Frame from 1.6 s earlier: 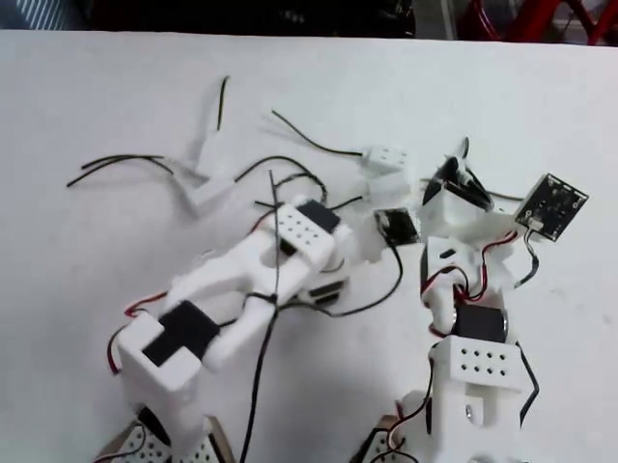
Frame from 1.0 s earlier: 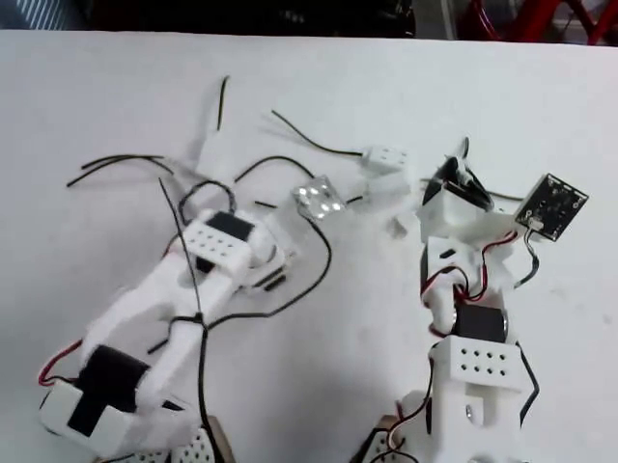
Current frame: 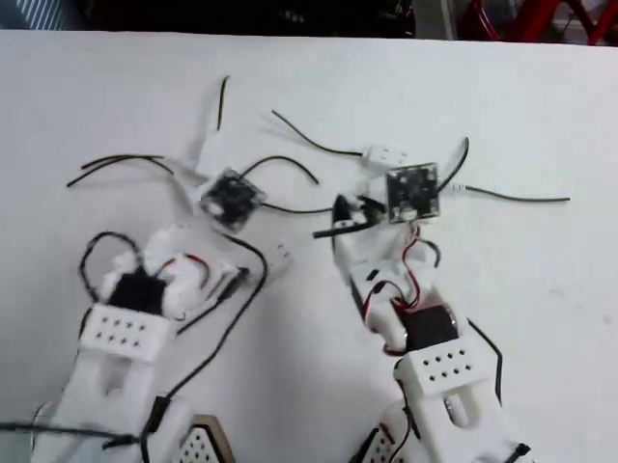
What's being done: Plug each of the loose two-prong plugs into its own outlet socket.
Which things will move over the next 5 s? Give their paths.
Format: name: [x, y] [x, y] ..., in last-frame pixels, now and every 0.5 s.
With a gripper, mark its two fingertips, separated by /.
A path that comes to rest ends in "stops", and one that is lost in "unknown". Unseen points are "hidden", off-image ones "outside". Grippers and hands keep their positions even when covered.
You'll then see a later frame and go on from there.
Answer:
white outlet socket with black cord: [272, 260] [271, 262] [270, 262] [268, 261] [268, 261] [269, 263] [271, 268] [271, 269] [252, 255] [203, 226] [206, 233]
white two-prong plug with black cord: [354, 209] [312, 229] [285, 240] [281, 238] [276, 236] [273, 237] [273, 241] [271, 238] [250, 205] [208, 184] [215, 217]
left gripper: [223, 245]/[247, 272] [184, 252]/[213, 269] [160, 257]/[193, 267] [160, 257]/[193, 267] [160, 257]/[193, 267] [160, 257]/[193, 267] [160, 257]/[193, 267] [152, 257]/[185, 265] [117, 259]/[153, 258] stops
right gripper: [341, 196]/[358, 197] [300, 226]/[317, 223] [275, 245]/[291, 238] [273, 246]/[289, 238] [269, 245]/[284, 236] [267, 247]/[281, 237] [268, 250]/[281, 240] [265, 249]/[280, 239] [242, 226]/[264, 215] [201, 195]/[227, 181] [243, 177]/[269, 165]

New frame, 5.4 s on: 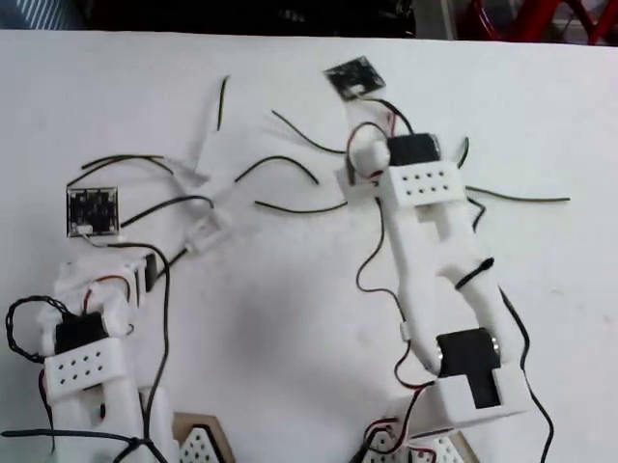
white outlet socket with black cord: hidden [387, 188] [387, 188] [386, 189] [384, 189] [379, 192] [375, 194] stops
white two-prong plug with black cord: [408, 221] [408, 221] hidden hidden hidden hidden hidden hidden hidden hidden [425, 201]
left gripper: [116, 258]/[152, 258] [116, 258]/[152, 258] [117, 258]/[153, 257] [119, 257]/[154, 256] [120, 257]/[155, 256] [120, 257]/[155, 256] [120, 257]/[155, 256] [120, 257]/[155, 256] [120, 257]/[155, 256] [120, 257]/[155, 256] [127, 254]/[164, 254]
right gripper: [347, 169]/[373, 160] [397, 185]/[423, 191] [398, 194]/[423, 200] [398, 202]/[424, 210] [399, 210]/[423, 218] [398, 213]/[421, 222] [398, 214]/[419, 224] [400, 214]/[418, 224] [400, 214]/[416, 224] [403, 208]/[418, 217] [418, 208]/[436, 205]

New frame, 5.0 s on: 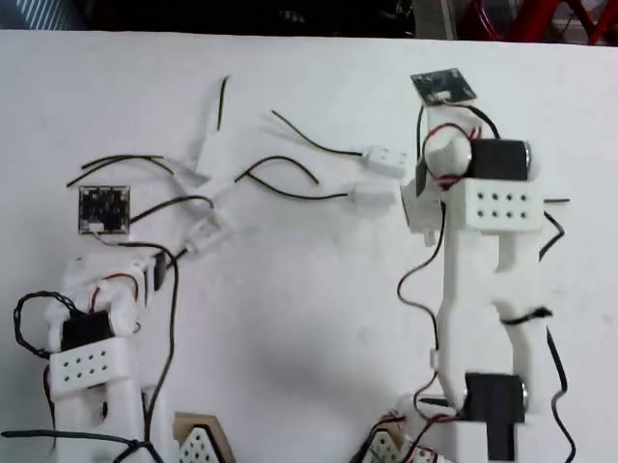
white two-prong plug with black cord: [425, 201] [359, 223] [306, 245] [312, 257] [349, 230] [429, 194] [488, 187] stops
left gripper: [127, 254]/[164, 254] [167, 229]/[205, 233] [210, 217]/[247, 226] [252, 227]/[287, 243] [265, 226]/[299, 245] [290, 220]/[320, 242] [340, 203]/[364, 234] [359, 185]/[382, 214] [361, 179]/[380, 209] [361, 181]/[375, 212] [360, 181]/[371, 214]
right gripper: [418, 208]/[436, 205] [351, 229]/[368, 225] [295, 248]/[313, 240] [300, 256]/[316, 250] [335, 224]/[353, 221] [419, 182]/[435, 186] [481, 172]/[494, 181] stops

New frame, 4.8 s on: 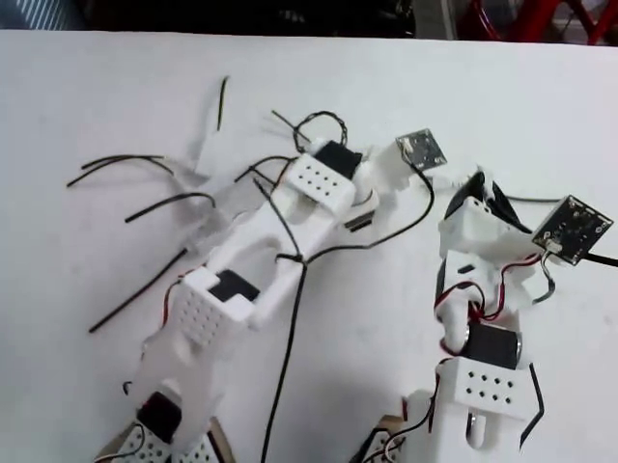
white outlet socket with black cord: [372, 194] [372, 194] [372, 194] [372, 194] hidden hidden hidden hidden hidden [275, 286] [279, 289]
white two-prong plug with black cord: [488, 187] [488, 187] [488, 187] [487, 187] [486, 186] [485, 185] [484, 184] [484, 184] [484, 184] [461, 185] [394, 218]
left gripper: [360, 181]/[372, 214] [359, 181]/[370, 214] [355, 183]/[368, 215] [351, 199]/[369, 230] [356, 193]/[372, 222] [361, 188]/[374, 214] [361, 187]/[372, 212] [353, 193]/[365, 218] [299, 230]/[313, 253] [256, 262]/[276, 287] [209, 269]/[234, 288]
right gripper: [481, 172]/[494, 181] [481, 172]/[494, 181] [481, 172]/[494, 181] [481, 172]/[494, 181] [479, 171]/[493, 181] [478, 170]/[491, 180] [477, 170]/[491, 179] [477, 170]/[491, 179] [477, 170]/[491, 179] [453, 172]/[467, 179] [384, 209]/[399, 212]

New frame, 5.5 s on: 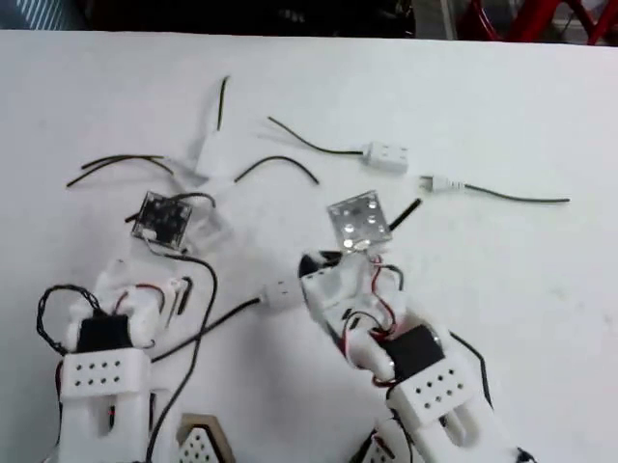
white outlet socket with black cord: [284, 293] [284, 293] [284, 293] [284, 292] [286, 289] [284, 291] [281, 294] [272, 283] [254, 251] [246, 234] [246, 234]
white two-prong plug with black cord: [318, 259] [305, 269] [306, 270] [301, 265] [303, 261] [301, 263] [295, 269] [283, 261] [264, 233] [256, 219] [257, 220]
right gripper: [305, 255]/[322, 252] [291, 274]/[308, 269] [295, 277]/[312, 272] [291, 273]/[307, 267] [293, 269]/[310, 264] [291, 271]/[308, 266] [286, 276]/[302, 272] [275, 268]/[291, 263] [253, 243]/[275, 234] [302, 211]/[328, 204] [388, 182]/[412, 187]

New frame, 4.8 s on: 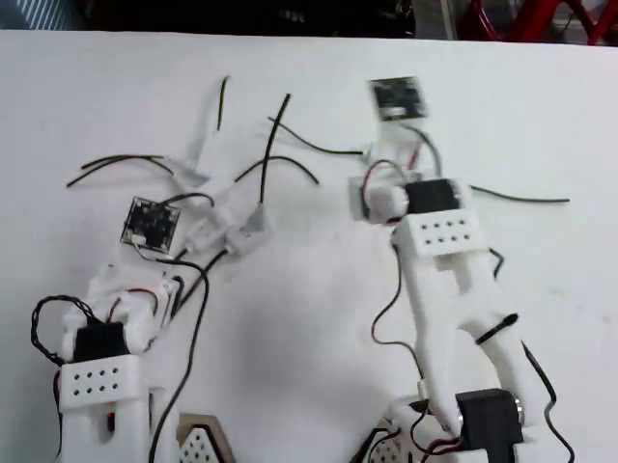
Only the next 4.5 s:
right gripper: [360, 192]/[388, 188] [430, 168]/[448, 185] [448, 170]/[462, 191] [449, 173]/[462, 193] [450, 164]/[462, 181] [440, 166]/[459, 175] [412, 176]/[430, 177] [388, 193]/[407, 191] [388, 216]/[407, 214] [382, 227]/[401, 224]

